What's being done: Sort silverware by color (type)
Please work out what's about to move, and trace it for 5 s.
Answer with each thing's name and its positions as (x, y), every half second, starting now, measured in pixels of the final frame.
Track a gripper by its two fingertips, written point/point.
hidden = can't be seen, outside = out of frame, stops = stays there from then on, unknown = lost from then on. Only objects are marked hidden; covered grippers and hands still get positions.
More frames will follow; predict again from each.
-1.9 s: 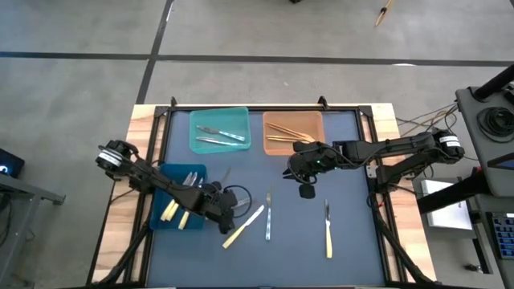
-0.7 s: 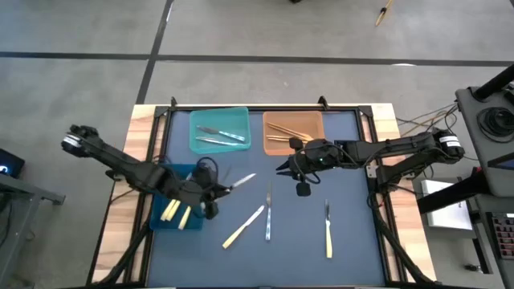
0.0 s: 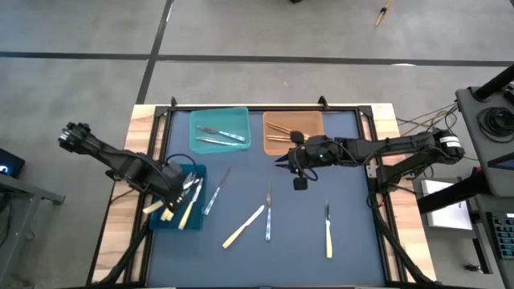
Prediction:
yellow-handled knife: (171, 195) (173, 197) (177, 197) (176, 194) (179, 193) (182, 193) (182, 193) (183, 194) (183, 194) (183, 194) (187, 197)
robot's left gripper: (173, 195)/(173, 196) (175, 197)/(176, 198) (177, 199)/(178, 199) (177, 192)/(178, 193) (181, 193)/(182, 194) (182, 193)/(183, 194) (186, 192)/(187, 193) stops
robot's right gripper: (275, 165)/(275, 163) (275, 155)/(275, 152) (274, 149)/(274, 147) stops

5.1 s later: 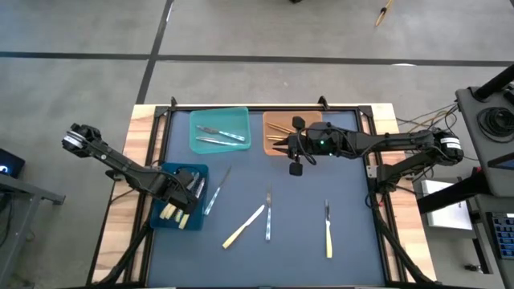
robot's left gripper: (185, 192)/(187, 195) (189, 191)/(192, 195) (206, 181)/(208, 187) (216, 169)/(216, 173) (225, 168)/(224, 173) (220, 162)/(220, 167) stops
robot's right gripper: (273, 148)/(273, 146) (273, 148)/(273, 146) (272, 151)/(272, 149) (270, 160)/(271, 158) (263, 170)/(264, 168) (266, 182)/(267, 180) (273, 203)/(275, 202) (271, 208)/(273, 207) (268, 215)/(273, 211) (268, 213)/(276, 208) (275, 209)/(279, 205)

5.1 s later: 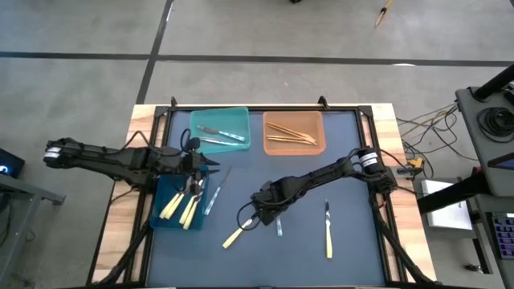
knife with light blue patterned handle: (275, 209) (278, 206) (274, 194) (258, 167) (241, 134) (240, 109) (248, 92) (251, 90) (249, 92) stops
robot's left gripper: (219, 165)/(220, 169) (221, 166)/(221, 170) (222, 165)/(223, 169) (222, 159)/(222, 164) (214, 148)/(215, 153) (206, 130)/(208, 135) (206, 97)/(209, 101) (210, 88)/(212, 92) (212, 81)/(216, 89) (217, 81)/(222, 89) (229, 85)/(232, 94)
robot's right gripper: (276, 207)/(280, 204) (279, 204)/(279, 204) (276, 197)/(276, 196) (260, 169)/(260, 169) (236, 134)/(236, 134) (232, 104)/(232, 103) (243, 84)/(243, 83) (244, 84)/(244, 84) (242, 87)/(242, 87) (241, 87)/(241, 87) (239, 92)/(239, 92)

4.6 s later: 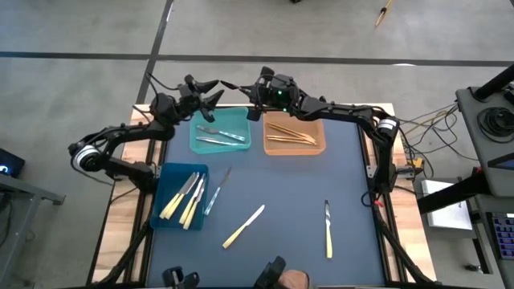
knife with light blue patterned handle: (248, 92) (248, 95) (248, 98) (249, 100) (249, 103) (251, 145) (262, 152) stops
robot's left gripper: (218, 81)/(223, 89) (230, 84)/(233, 93) (232, 83)/(234, 90) (233, 86)/(233, 86) (228, 90)/(228, 90) (215, 100)/(215, 100) (214, 101)/(214, 101) (219, 108)/(219, 108) (229, 133)/(229, 133) (232, 147)/(232, 147) (232, 147)/(232, 147)
robot's right gripper: (241, 88)/(241, 88) (239, 91)/(239, 91) (240, 91)/(240, 91) (240, 93)/(240, 92) (240, 97)/(242, 93) (242, 101)/(244, 96) (246, 107)/(247, 103) (254, 132)/(255, 131) (256, 161)/(256, 161) (260, 174)/(260, 174) (259, 168)/(259, 168)

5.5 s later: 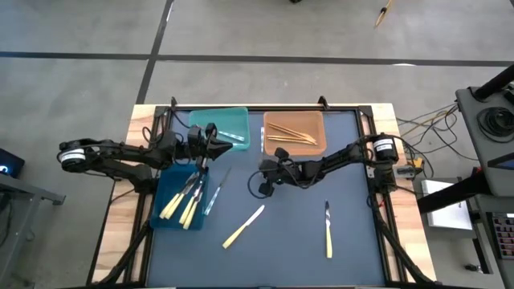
knife with light blue patterned handle: (262, 152) (262, 152) (262, 152) (260, 157) (260, 157) (260, 157) (260, 157) (260, 157) (260, 158) (257, 163) (256, 165)
robot's left gripper: (232, 145)/(232, 145) (232, 145)/(232, 145) (232, 145)/(232, 145) (232, 144)/(232, 144) (234, 144)/(234, 144) (242, 159)/(242, 159) stops
robot's right gripper: (259, 167)/(259, 167) (260, 168)/(260, 168) (258, 170)/(258, 170) (253, 177)/(253, 177) (251, 176)/(251, 176) (262, 171)/(262, 171) (259, 177)/(259, 177) (259, 171)/(259, 171) (256, 173)/(256, 173) (252, 180)/(252, 180) (247, 180)/(247, 180)

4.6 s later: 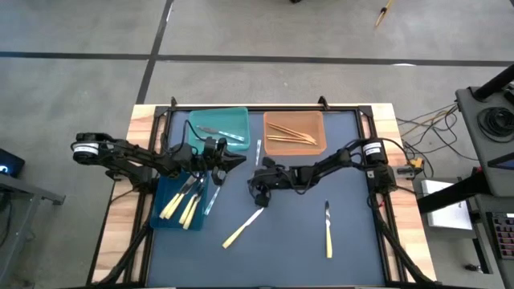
robot's left gripper: (246, 158)/(246, 158) (247, 160)/(247, 160) (249, 167)/(249, 167) (258, 175)/(258, 175) (257, 173)/(257, 173) (257, 166)/(257, 166) (251, 163)/(255, 168) (257, 161)/(262, 167) (255, 158)/(260, 163) (254, 162)/(259, 166) (255, 166)/(258, 169)
robot's right gripper: (248, 182)/(248, 182) (249, 179)/(249, 179) (265, 166)/(265, 166) (271, 162)/(271, 162) (271, 162)/(271, 162) (271, 162)/(271, 162) (280, 159)/(280, 159) (283, 157)/(283, 157) stops

